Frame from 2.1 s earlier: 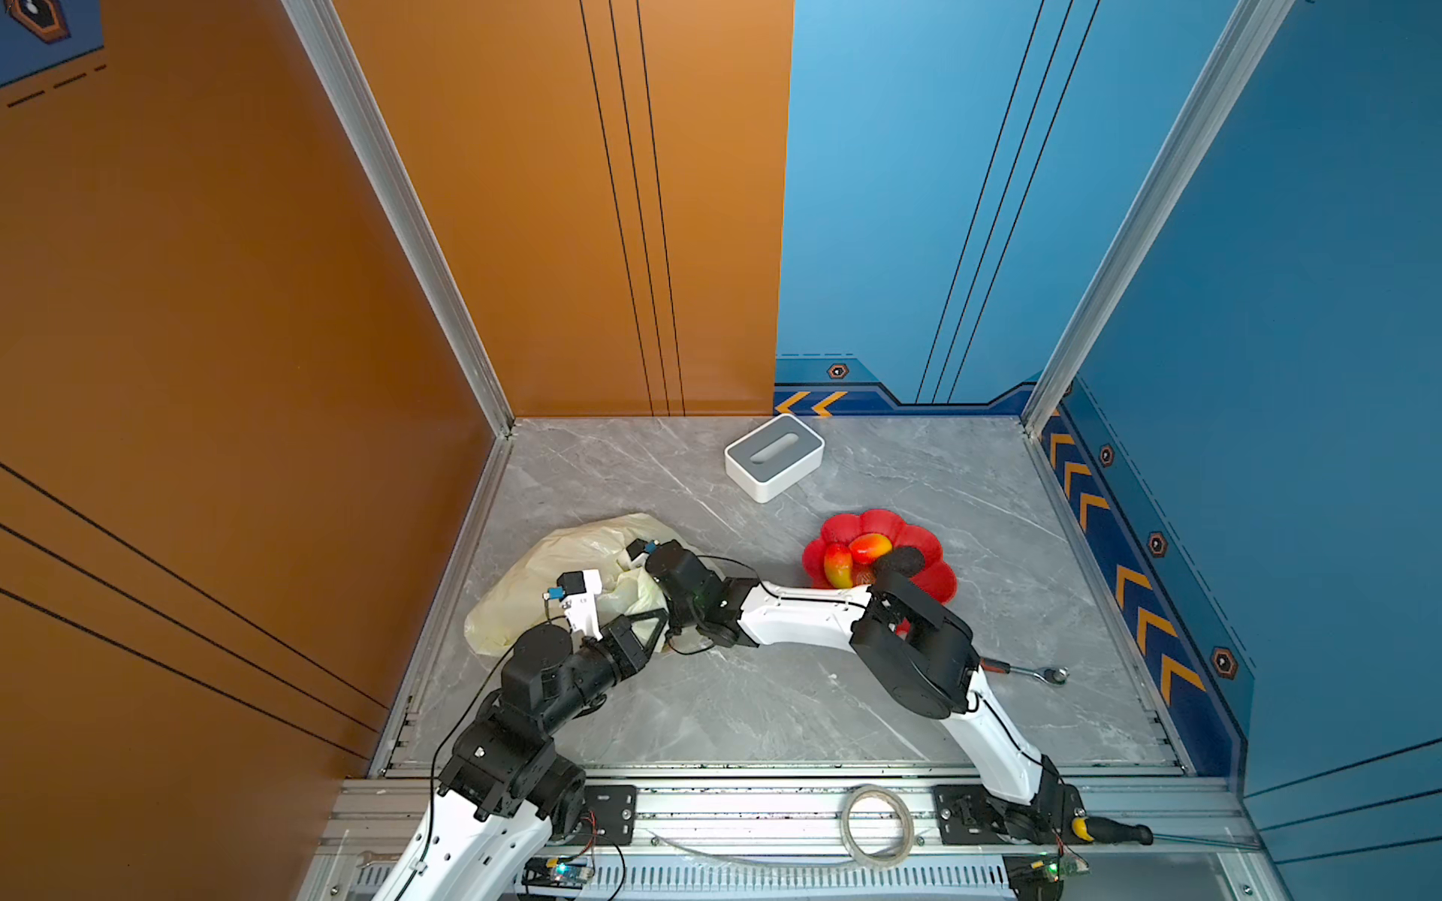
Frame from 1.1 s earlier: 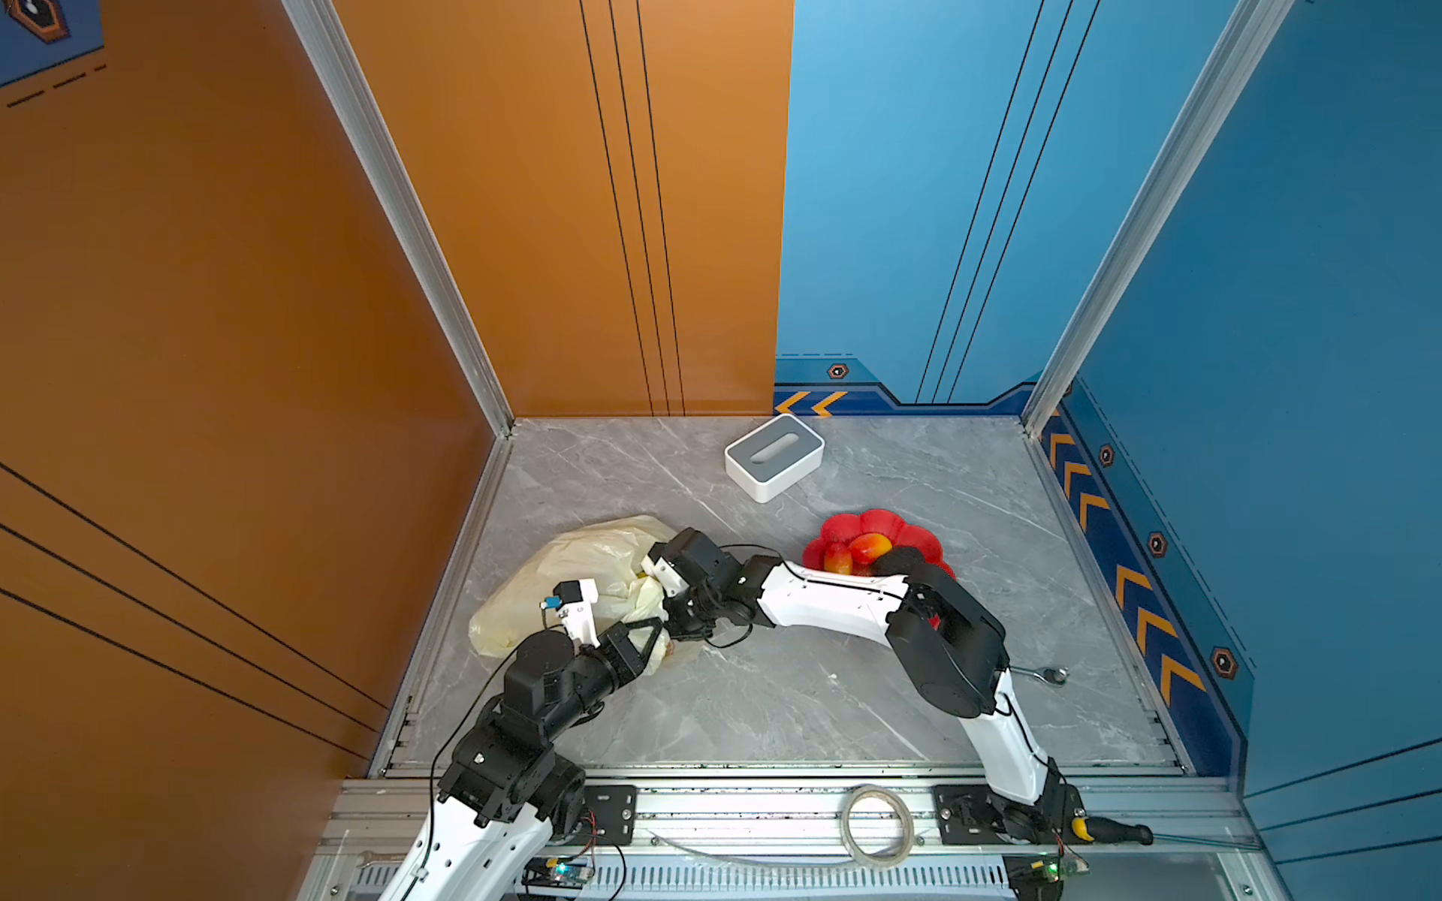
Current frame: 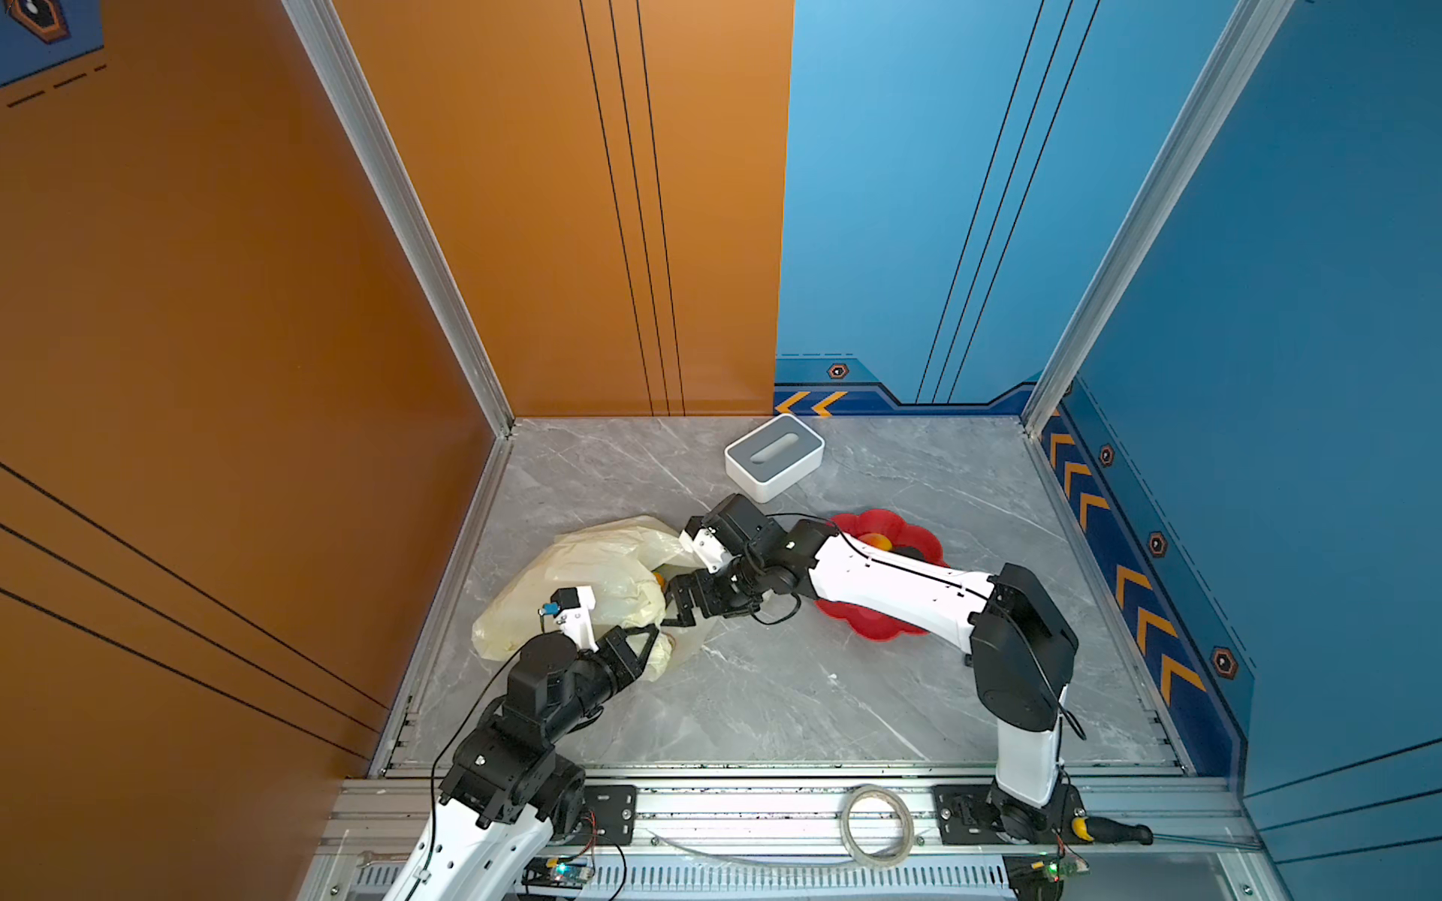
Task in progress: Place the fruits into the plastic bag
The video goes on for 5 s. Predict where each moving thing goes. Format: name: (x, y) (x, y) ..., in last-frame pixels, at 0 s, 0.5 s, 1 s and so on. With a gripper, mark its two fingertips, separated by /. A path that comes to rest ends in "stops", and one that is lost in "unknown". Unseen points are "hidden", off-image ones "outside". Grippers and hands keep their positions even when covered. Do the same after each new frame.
robot's right gripper: (660, 621)/(707, 612) (691, 622)/(740, 609) (726, 607)/(778, 585) (807, 553)/(868, 528) (896, 503)/(964, 499) (931, 503)/(990, 522) (939, 509)/(995, 541) (963, 520)/(1004, 572) (926, 533)/(957, 588) (904, 539)/(930, 590) (892, 546)/(915, 591)

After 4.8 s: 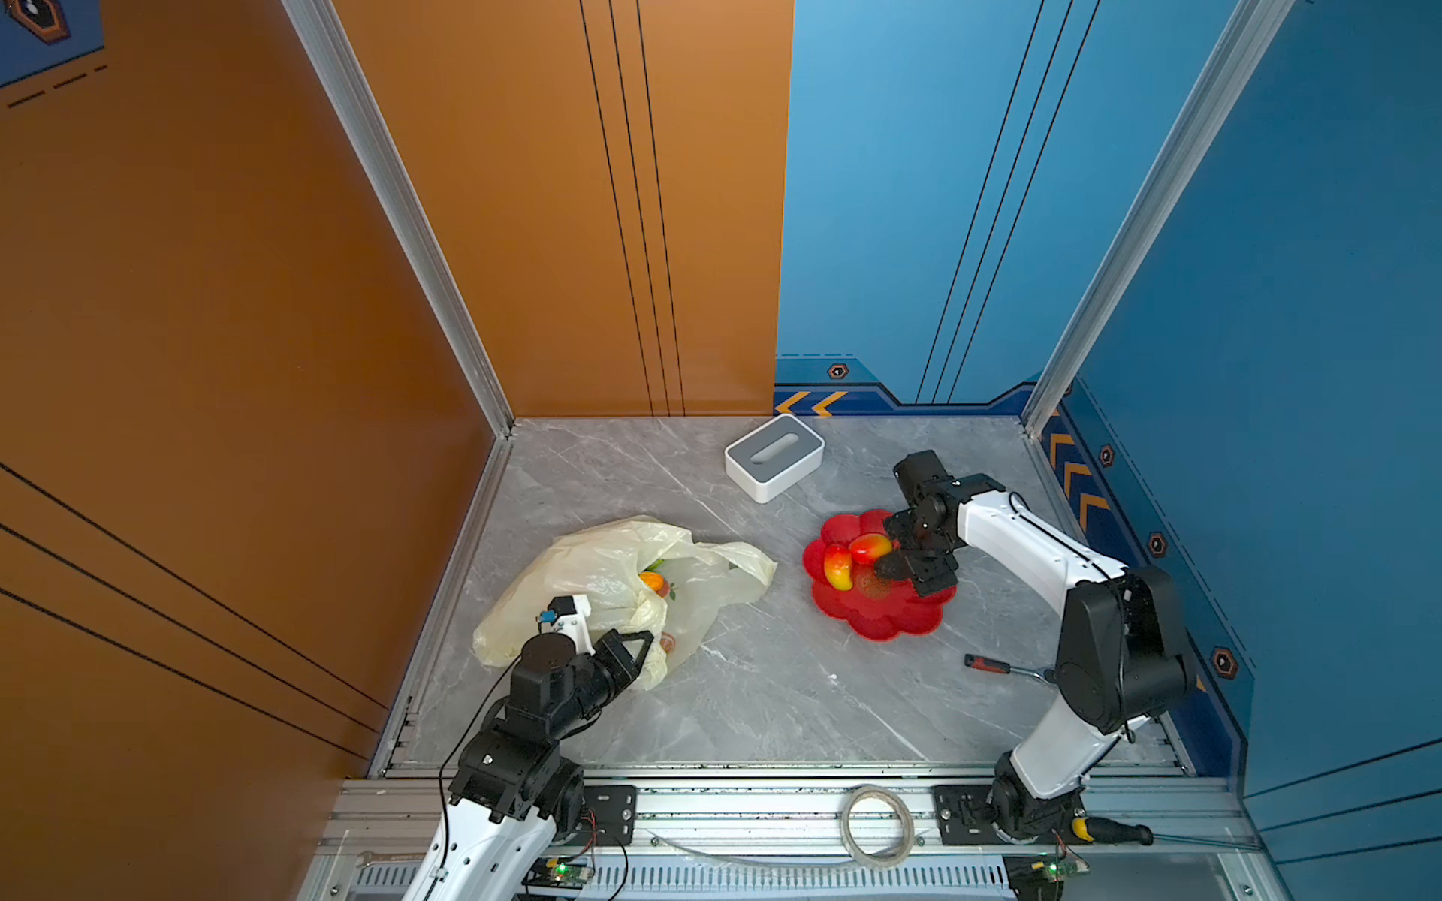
dark avocado: (899, 563) (897, 565) (899, 568) (904, 570) (904, 563) (901, 529) (900, 473) (897, 419) (835, 420) (759, 457) (708, 528)
robot's right gripper: (896, 542)/(919, 589) (890, 549)/(911, 591) (890, 560)/(908, 595) (893, 566)/(904, 590) (894, 559)/(905, 581) (892, 522)/(904, 544) (893, 468)/(913, 485) (882, 421)/(909, 426) (812, 425)/(839, 415) (743, 479)/(765, 459) (689, 559)/(706, 536)

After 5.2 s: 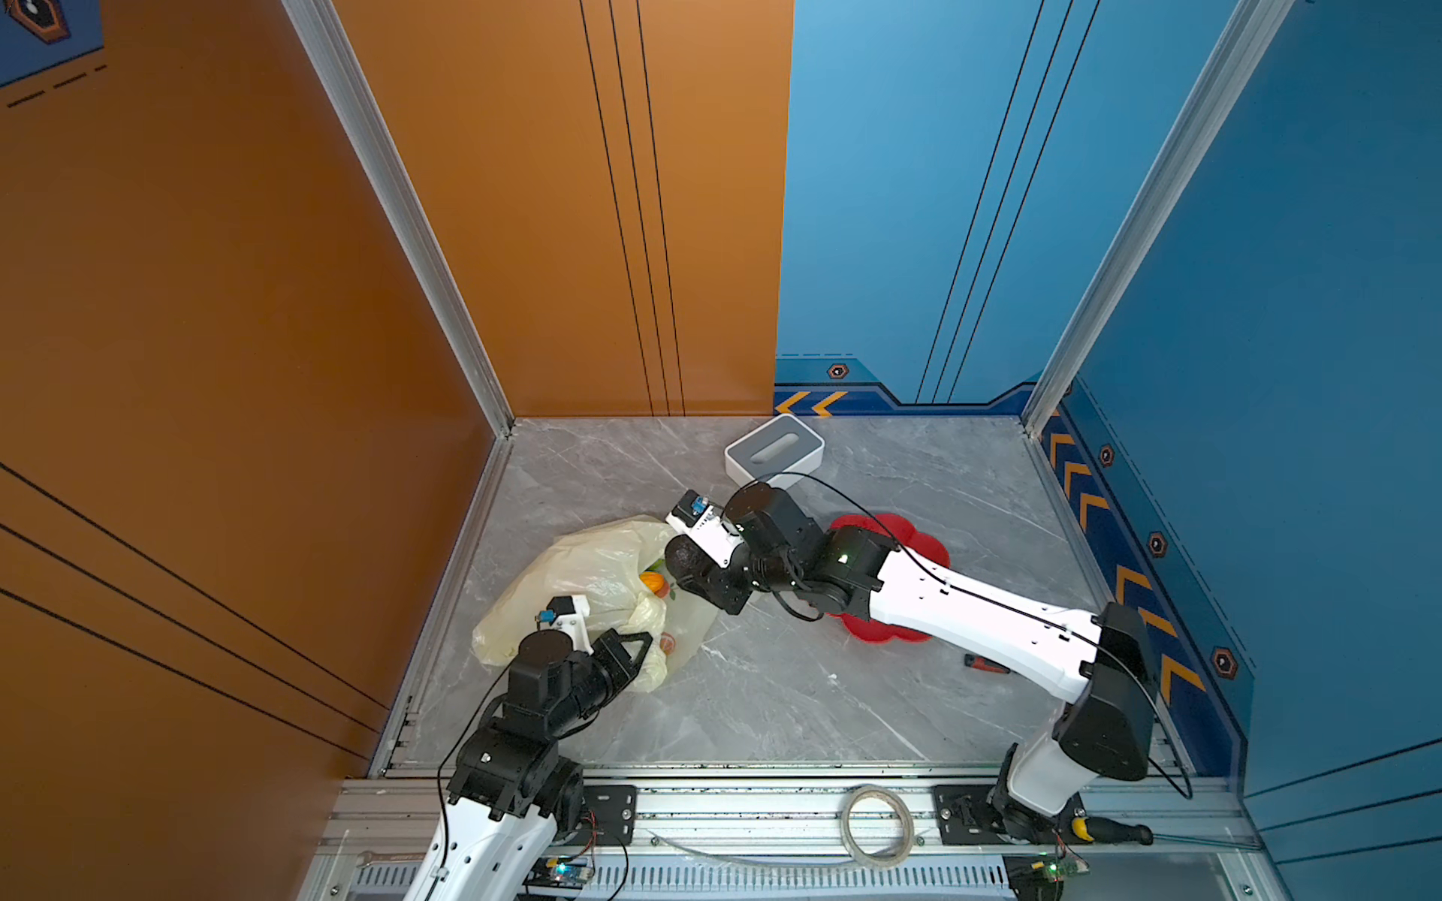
dark avocado: (687, 556) (690, 580) (690, 587) (691, 581) (691, 571) (689, 561) stops
robot's right gripper: (683, 579)/(699, 557) (689, 599)/(705, 582) (683, 608)/(700, 597) (682, 592)/(702, 590) (679, 569)/(699, 572) (677, 561)/(701, 567) (671, 552)/(699, 560) (661, 548)/(687, 557) (655, 541)/(680, 550) (673, 579)/(702, 580) (747, 606)/(780, 594)

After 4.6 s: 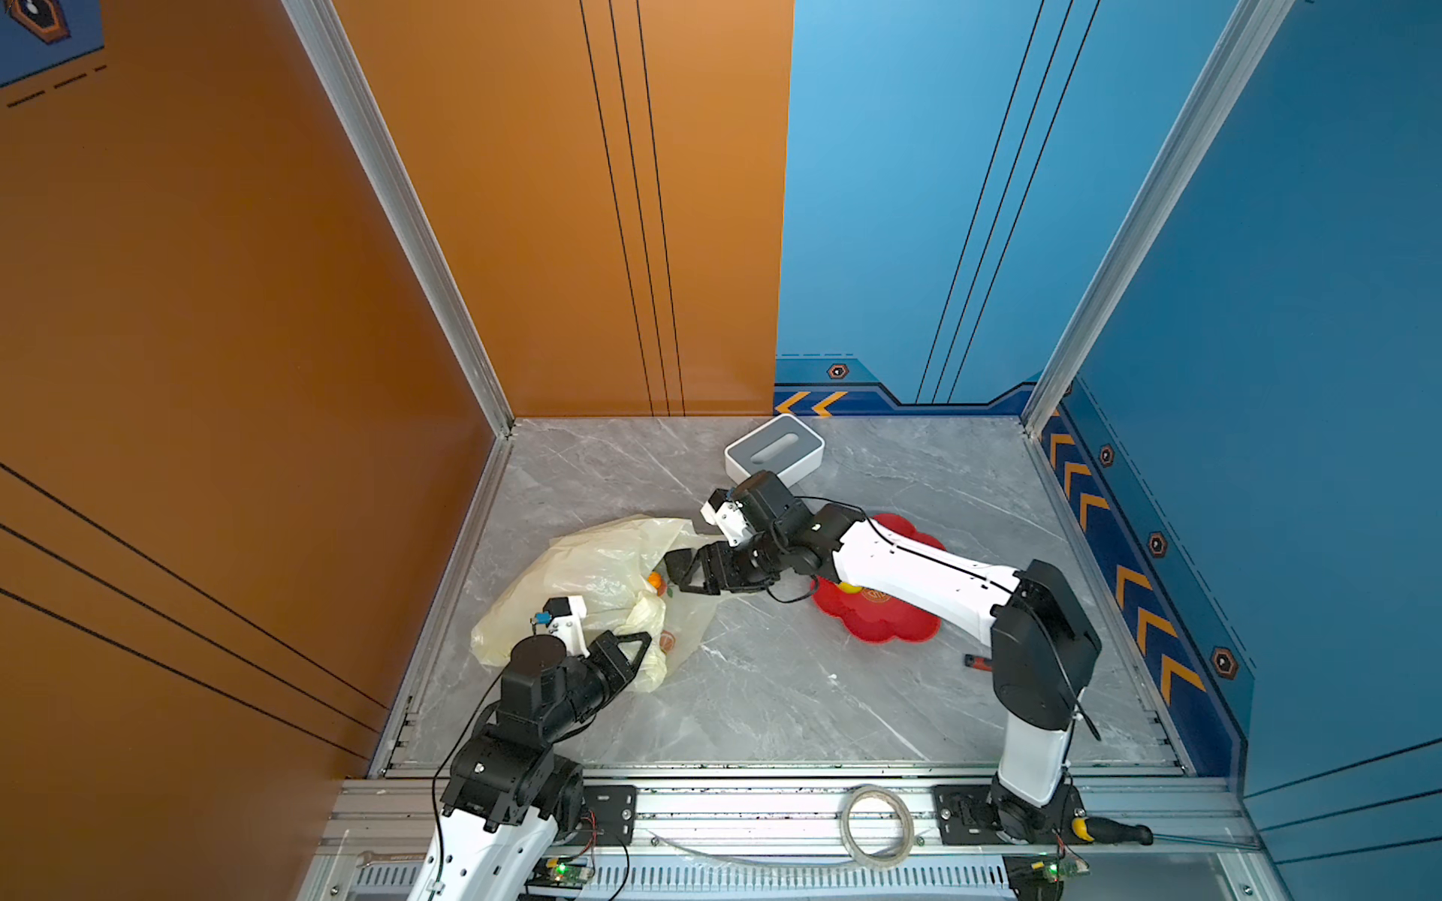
robot's right gripper: (684, 586)/(713, 585) (763, 603)/(797, 588) (840, 565)/(881, 549) (884, 516)/(935, 515) (849, 515)/(894, 521) (830, 534)/(872, 541) (821, 554)/(860, 559) (818, 563)/(855, 567) (820, 569)/(855, 573) (826, 574)/(856, 578) (830, 575)/(853, 578)

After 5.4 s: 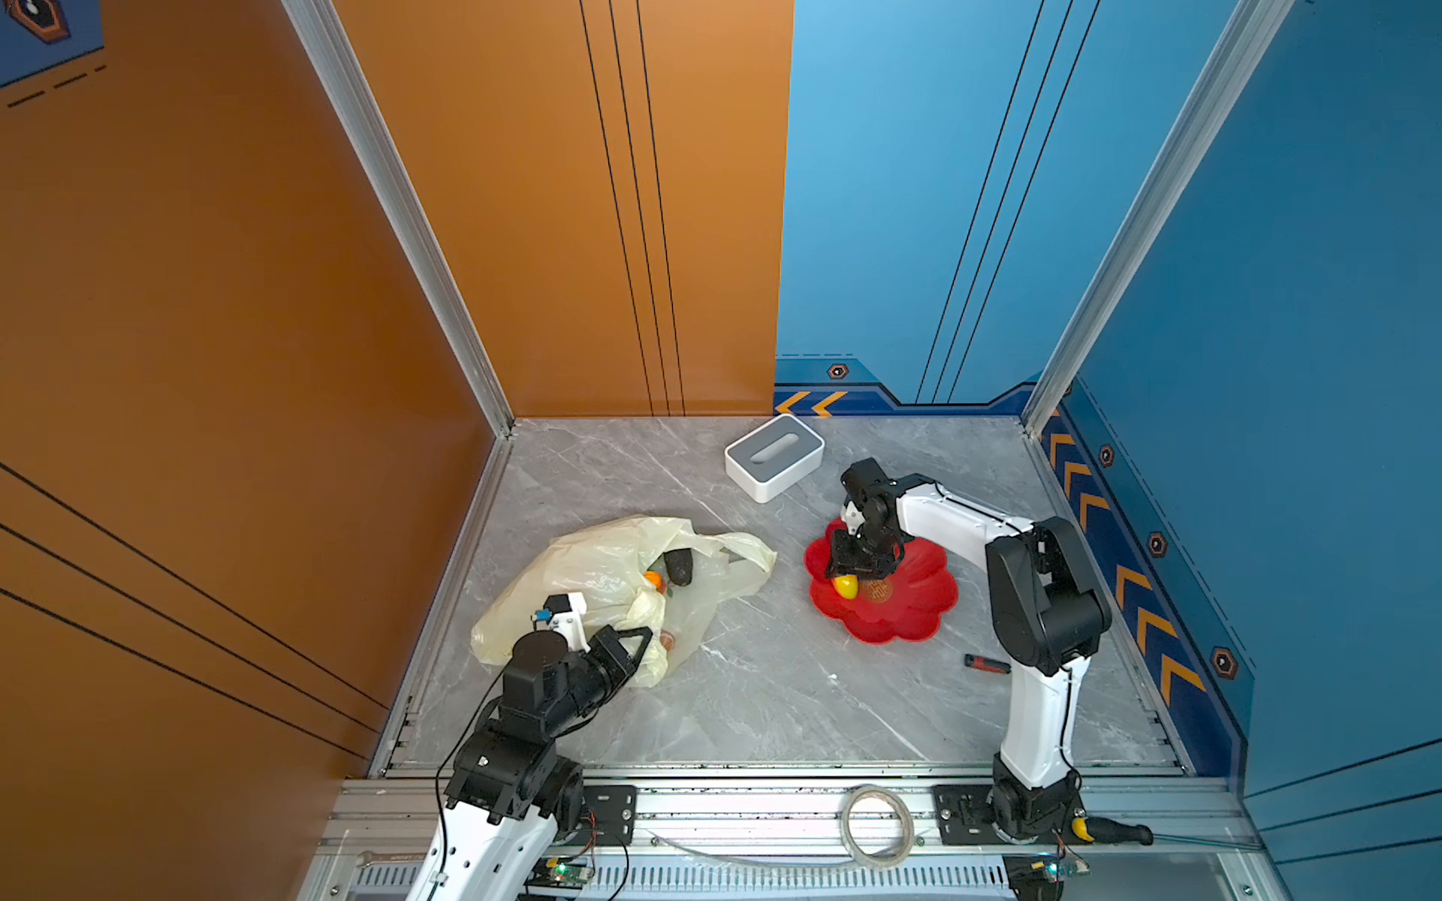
red-yellow mango: (845, 579) (854, 563) (864, 548) (869, 519) (855, 487) (825, 482) (753, 547) (681, 611) (675, 637) (684, 630) hidden
robot's right gripper: (831, 575)/(853, 578) (832, 565)/(854, 568) (840, 543)/(861, 548) (854, 515)/(875, 521) (857, 463)/(868, 473) (814, 475)/(815, 480) (712, 556)/(718, 557) (657, 617)/(669, 618) (660, 642)/(676, 638) (678, 635)/(694, 633) (651, 629)/(667, 628)

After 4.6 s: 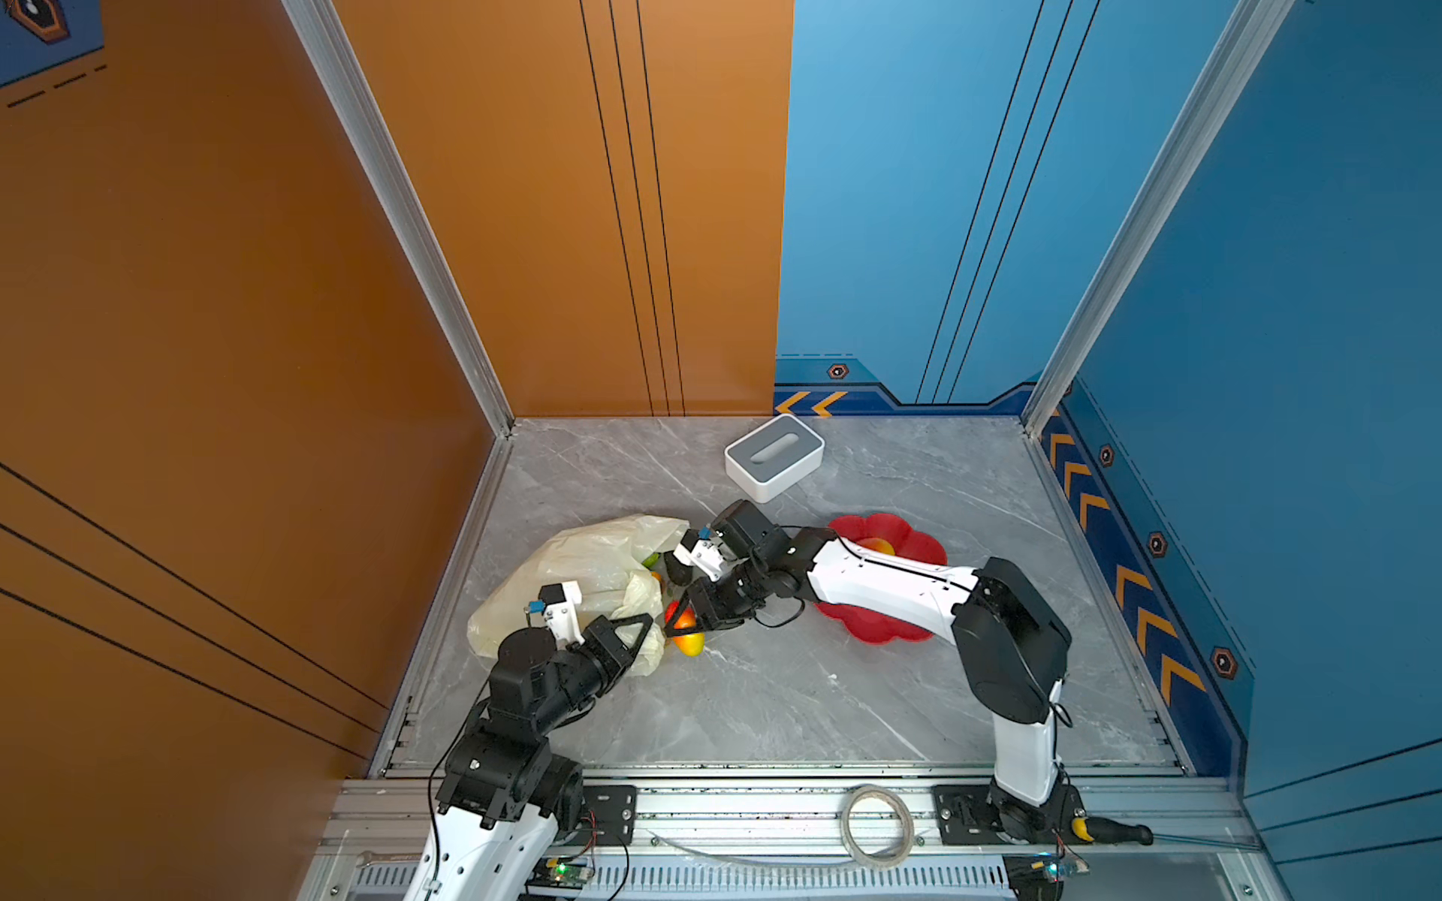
robot's right gripper: (671, 631)/(688, 629) (647, 631)/(664, 630) (616, 617)/(630, 621) (601, 588)/(610, 597) (588, 566)/(596, 577) (584, 565)/(595, 575) (581, 560)/(597, 574) (573, 555)/(602, 576) (570, 574)/(602, 594) (595, 615)/(641, 624) (618, 625)/(668, 622)

